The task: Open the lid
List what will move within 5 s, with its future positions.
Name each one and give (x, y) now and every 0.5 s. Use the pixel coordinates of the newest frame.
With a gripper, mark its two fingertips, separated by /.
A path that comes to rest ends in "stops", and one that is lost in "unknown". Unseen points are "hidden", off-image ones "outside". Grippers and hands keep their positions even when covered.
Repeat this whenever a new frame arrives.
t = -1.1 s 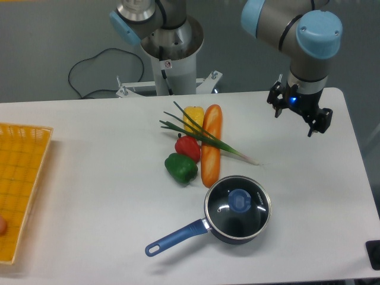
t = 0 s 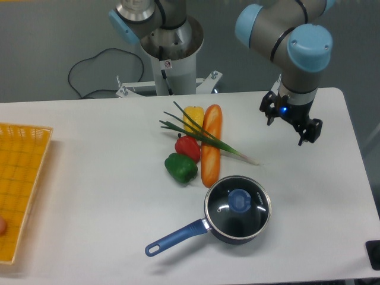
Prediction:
gripper: (302, 141)/(273, 123) (295, 160)/(268, 140) (275, 192)/(257, 165) (266, 207)/(252, 177) (263, 213)/(250, 181) (257, 218)/(244, 187) (253, 220)/(241, 188) (250, 220)/(239, 188) (245, 218)/(234, 186) (244, 215)/(234, 187) (244, 212)/(236, 189)

